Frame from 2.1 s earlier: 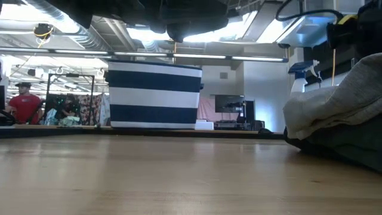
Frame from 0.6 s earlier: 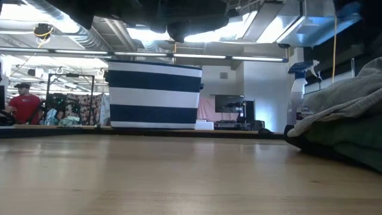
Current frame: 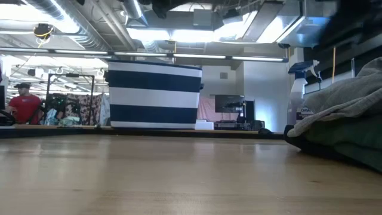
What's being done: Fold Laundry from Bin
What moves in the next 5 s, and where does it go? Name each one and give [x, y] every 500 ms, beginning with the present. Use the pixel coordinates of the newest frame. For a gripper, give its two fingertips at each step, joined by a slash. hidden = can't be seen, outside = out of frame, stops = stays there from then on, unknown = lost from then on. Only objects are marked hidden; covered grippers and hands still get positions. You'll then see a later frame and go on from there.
robot's left gripper: outside [229, 35]/[223, 23] [256, 47]/[256, 34] [259, 28]/[256, 9] [252, 38]/[255, 24] [236, 53]/[242, 39] [233, 52]/[238, 37] [232, 51]/[237, 35] [229, 58]/[234, 43] [227, 64]/[233, 52] [223, 73]/[228, 63]
robot's right gripper: [317, 42]/[314, 51] outside outside outside outside outside outside outside outside outside outside

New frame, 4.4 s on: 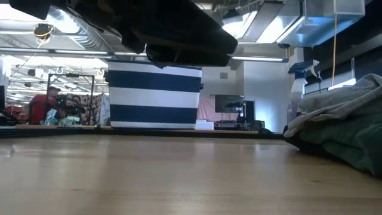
robot's left gripper: [228, 60]/[234, 47] [223, 73]/[228, 63] [223, 73]/[227, 61] [221, 70]/[224, 56] [220, 70]/[224, 55] [219, 68]/[222, 52] outside outside outside outside outside

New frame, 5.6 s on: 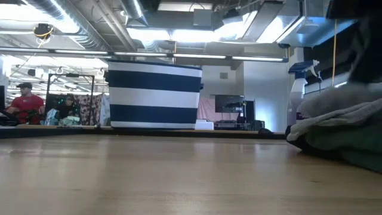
navy and white striped fabric bin: [154, 96] [154, 96] [154, 96] [154, 96] [154, 96] [155, 96] [158, 96] [165, 94] [169, 92] stops
robot's left gripper: outside outside outside [157, 17]/[161, 13] [143, 48]/[148, 46] [147, 66]/[150, 67] [149, 81]/[149, 81] [159, 79]/[158, 79] [158, 96]/[158, 96] [156, 100]/[156, 100] [157, 101]/[157, 101]
robot's right gripper: [349, 95]/[349, 96] outside outside [212, 11]/[212, 11] [214, 18]/[214, 18] [197, 29]/[197, 29] [196, 27]/[196, 27] [196, 16]/[198, 20] [191, 53]/[192, 55] [186, 76]/[188, 75] [186, 90]/[189, 89]

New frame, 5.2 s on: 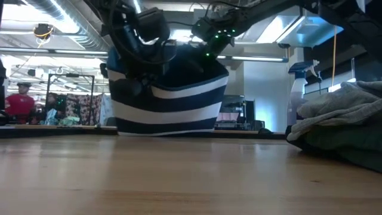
navy and white striped fabric bin: [167, 90] [172, 91] [174, 91] [175, 91] [171, 90] [162, 88] [153, 86] [153, 90] [153, 94] stops
turquoise shorts: hidden [175, 106] [177, 98] [179, 88] [183, 72] [188, 47] [193, 23] [196, 28] [200, 32] [211, 37] [209, 52]
robot's left gripper: [153, 106]/[153, 106] [152, 110]/[152, 110] [153, 109]/[153, 109] [154, 108]/[154, 108] [154, 96]/[154, 96] [155, 77]/[155, 77] [147, 75]/[147, 75] [148, 72]/[147, 74] [147, 61]/[147, 68] [149, 34]/[151, 41] [156, 10]/[153, 9]
robot's right gripper: [184, 88]/[187, 86] [174, 70]/[177, 66] [189, 113]/[191, 108] [194, 105]/[194, 105] [198, 13]/[198, 13] outside outside outside outside outside outside

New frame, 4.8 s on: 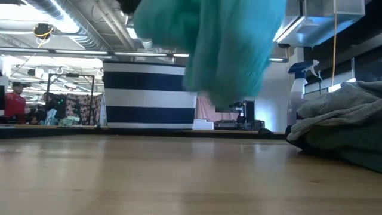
turquoise shorts: [220, 39] [193, 71] [186, 89] [194, 98] [199, 110] [198, 116] [198, 116] [198, 116] [198, 116] [196, 110] [187, 80]
robot's left gripper: [154, 23]/[155, 26] [149, 11]/[144, 12] [123, 52]/[118, 54] [126, 59]/[123, 61] [133, 57]/[130, 59] [141, 76]/[138, 77] [145, 75]/[143, 77] [144, 67]/[143, 69] [145, 69]/[144, 70] [144, 70]/[144, 71] [139, 60]/[140, 62]
robot's right gripper: outside outside [196, 24]/[196, 24] [181, 47]/[180, 50] [204, 36]/[205, 44] [188, 87]/[193, 91] [183, 99]/[185, 102] [177, 74]/[177, 74] [187, 88]/[193, 93] [181, 104]/[182, 105] [178, 15]/[178, 15]

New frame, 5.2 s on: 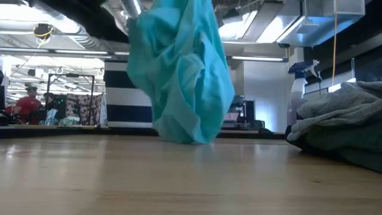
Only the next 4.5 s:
turquoise shorts: [183, 68] [222, 73] [227, 76] [222, 77] [210, 76] [173, 66] [130, 91] [142, 85] [150, 85] [156, 78]
robot's left gripper: [131, 42]/[133, 44] [132, 26]/[131, 24] [154, 30]/[147, 17] [156, 64]/[158, 58] [164, 74]/[165, 74] [140, 19]/[140, 19] [139, 22]/[139, 22] [145, 10]/[145, 10] [156, 8]/[156, 8] outside
robot's right gripper: outside outside outside outside outside outside [190, 15]/[196, 18] [152, 35]/[158, 39] [134, 30]/[140, 29] [128, 48]/[136, 43]

